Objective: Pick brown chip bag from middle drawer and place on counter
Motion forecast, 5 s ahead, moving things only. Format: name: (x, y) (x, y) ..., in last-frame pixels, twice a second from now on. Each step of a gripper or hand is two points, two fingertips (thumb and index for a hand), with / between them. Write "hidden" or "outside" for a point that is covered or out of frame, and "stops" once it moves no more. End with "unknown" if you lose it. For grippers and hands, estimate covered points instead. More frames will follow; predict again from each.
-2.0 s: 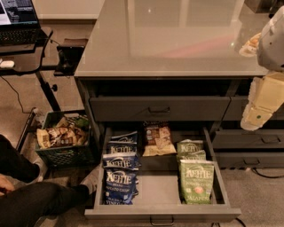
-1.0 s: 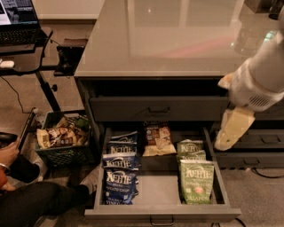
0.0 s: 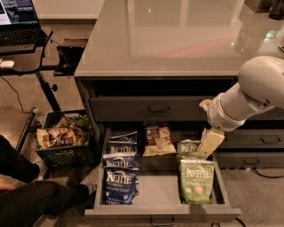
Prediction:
black handheld controller: hidden (2, 126) hidden hidden hidden (0, 127) (1, 127) (2, 123) (4, 124) (9, 127) (13, 127)
robot gripper: (199, 157)/(200, 104) (185, 165)/(195, 119) (171, 167)/(189, 129) (163, 165)/(185, 133) (162, 165)/(184, 133) (155, 160)/(176, 130) (151, 156)/(170, 128) (148, 153)/(166, 127) (145, 149)/(165, 125) (145, 149)/(166, 125) (146, 149)/(169, 125)
human hand on the right: outside (1, 130)/(12, 120) outside outside outside (0, 131)/(8, 122) (0, 132)/(12, 121) (0, 128)/(15, 116) (1, 127)/(19, 117) (7, 131)/(25, 121) (12, 130)/(31, 121)

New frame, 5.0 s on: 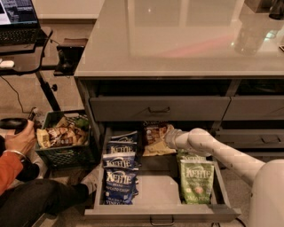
black handheld controller: (13, 127) (13, 128) (13, 131) (11, 133) (8, 135) (7, 139) (6, 143) (4, 147) hidden hidden hidden
robot gripper: (146, 149)/(169, 125) (149, 148)/(171, 126) (150, 149)/(171, 127) (149, 149)/(170, 128) (147, 151)/(168, 129) (147, 148)/(162, 132) (148, 145)/(159, 135) (150, 143)/(156, 137) (151, 141)/(157, 135) (152, 139)/(158, 133) (153, 138)/(158, 132)
human hand on the right: (12, 130)/(31, 121) (11, 131)/(30, 122) (11, 135)/(30, 125) (8, 137)/(28, 128) (4, 139)/(26, 132) (2, 143)/(23, 136) (1, 148)/(23, 141) (0, 155)/(20, 145) outside outside outside

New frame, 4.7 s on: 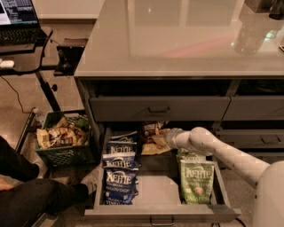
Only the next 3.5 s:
brown chip bag: (155, 136) (155, 137) (156, 138) (159, 149) (163, 151) (166, 147) stops
robot gripper: (153, 138)/(158, 132) (153, 138)/(158, 132) (153, 139)/(158, 133) (158, 151)/(163, 145) (162, 152)/(167, 146) (165, 149)/(170, 142) stops

